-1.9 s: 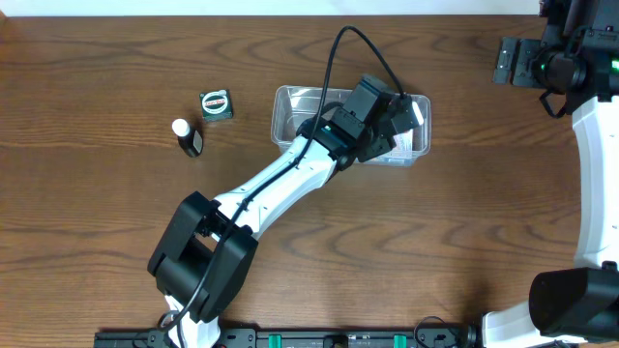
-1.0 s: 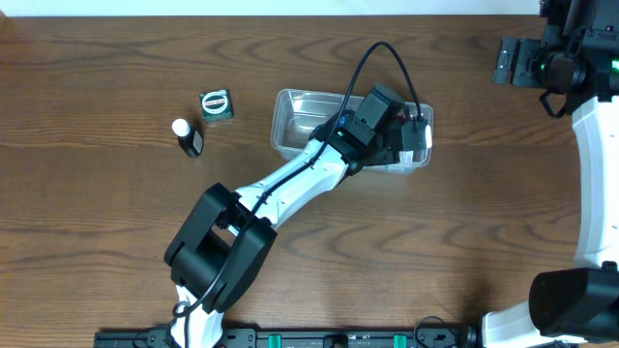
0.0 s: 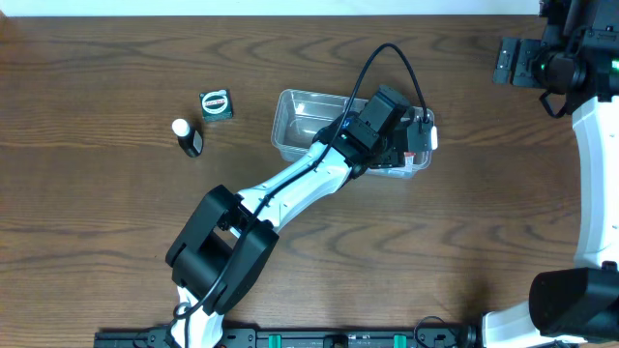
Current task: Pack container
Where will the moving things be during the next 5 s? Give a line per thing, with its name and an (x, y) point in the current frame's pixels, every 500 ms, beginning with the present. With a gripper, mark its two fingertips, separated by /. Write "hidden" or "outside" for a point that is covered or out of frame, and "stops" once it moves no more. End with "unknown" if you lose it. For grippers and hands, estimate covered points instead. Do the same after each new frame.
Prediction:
red box: (395, 143) (395, 143) (395, 144) (395, 146) (395, 148) (396, 150) (396, 150) (396, 150) (395, 151) (393, 155) (393, 156)
robot's left gripper: (396, 110)/(399, 147) (393, 101)/(398, 138) (393, 91)/(400, 128) (388, 92)/(396, 128) (381, 100)/(392, 135) (356, 102)/(381, 133) (354, 97)/(384, 116) (358, 115)/(387, 132) (360, 127)/(387, 143) (365, 139)/(391, 157) (344, 134)/(370, 151)

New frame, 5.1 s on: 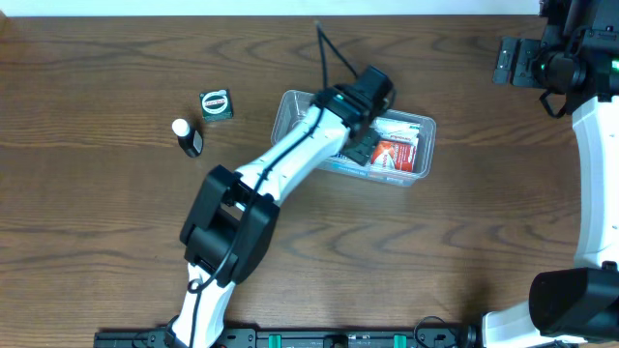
clear plastic container: (353, 137) (353, 137) (351, 145) (351, 150) stops
robot's left gripper: (334, 133)/(361, 150) (288, 136)/(316, 144) (284, 155)/(313, 160) (283, 164)/(312, 168) (288, 169)/(317, 173) (287, 123)/(326, 128) (204, 66)/(251, 63) (192, 71)/(234, 68) (184, 86)/(224, 80) (189, 95)/(228, 90) (196, 101)/(233, 94)

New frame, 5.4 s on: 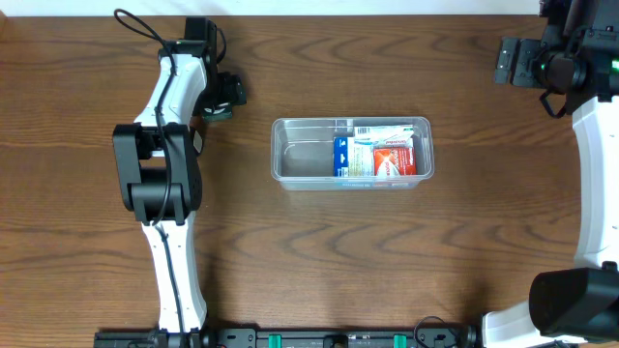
dark green box with white ring: (216, 104) (216, 107) (217, 118) (224, 111) (260, 108) (321, 131) (363, 171) (355, 170) (356, 167) (356, 158) (355, 158)
robot's left gripper: (199, 111)/(235, 102) (204, 112)/(230, 105) (204, 126)/(229, 121) (197, 111)/(223, 106) (249, 100)/(276, 103) (317, 120)/(342, 132) (349, 155)/(368, 176) (343, 155)/(357, 177) (352, 150)/(361, 174) (351, 137)/(359, 162) (354, 140)/(360, 163)

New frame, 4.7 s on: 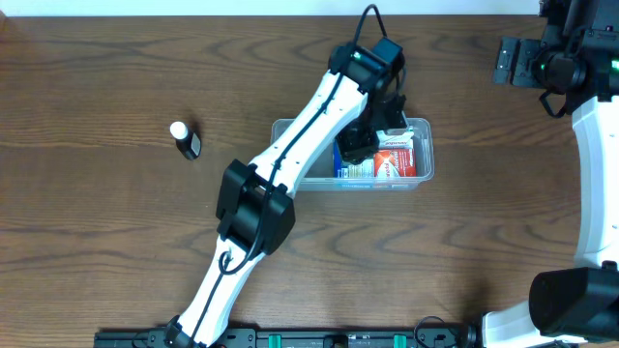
dark green box with white ring: (354, 153) (356, 161) (354, 165) stops
robot's left gripper: (347, 136)/(355, 159) (353, 146)/(356, 170) (351, 149)/(353, 173) (351, 143)/(355, 176) (346, 142)/(352, 176) (267, 79)/(310, 114) (127, 96)/(181, 90) (156, 135)/(202, 131) (173, 134)/(193, 132) (180, 137)/(189, 135) (182, 139)/(191, 138)

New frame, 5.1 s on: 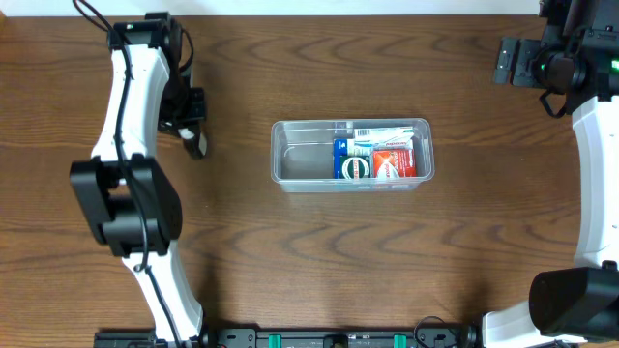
dark bottle with white cap: (192, 141) (272, 122) (306, 132) (309, 143) (305, 155) (307, 163) (313, 164) stops
robot's left gripper: (185, 132)/(195, 131) (256, 114)/(266, 118) (299, 122)/(308, 126) (299, 143)/(308, 145) (295, 156)/(304, 158) (299, 157)/(308, 158) (298, 157)/(319, 160) (289, 154)/(328, 160) (244, 167)/(296, 190) (199, 210)/(256, 237) (156, 197)/(221, 214)

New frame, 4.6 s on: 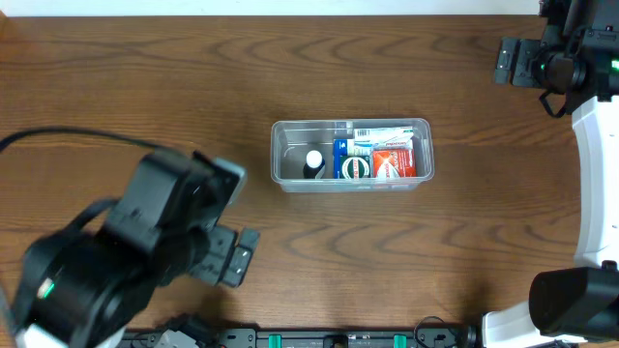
robot's left gripper: (192, 213)/(250, 240) (147, 194)/(212, 205) (138, 180)/(196, 177) (150, 187)/(205, 184) (159, 198)/(210, 195) stops
robot's right gripper: (502, 59)/(561, 65) (502, 59)/(561, 65) (502, 59)/(561, 65) (502, 59)/(561, 65) (502, 59)/(561, 65) (502, 59)/(561, 65) (502, 59)/(561, 65) (473, 51)/(539, 48) (465, 96)/(535, 85) (424, 183)/(482, 156) (423, 199)/(478, 177)

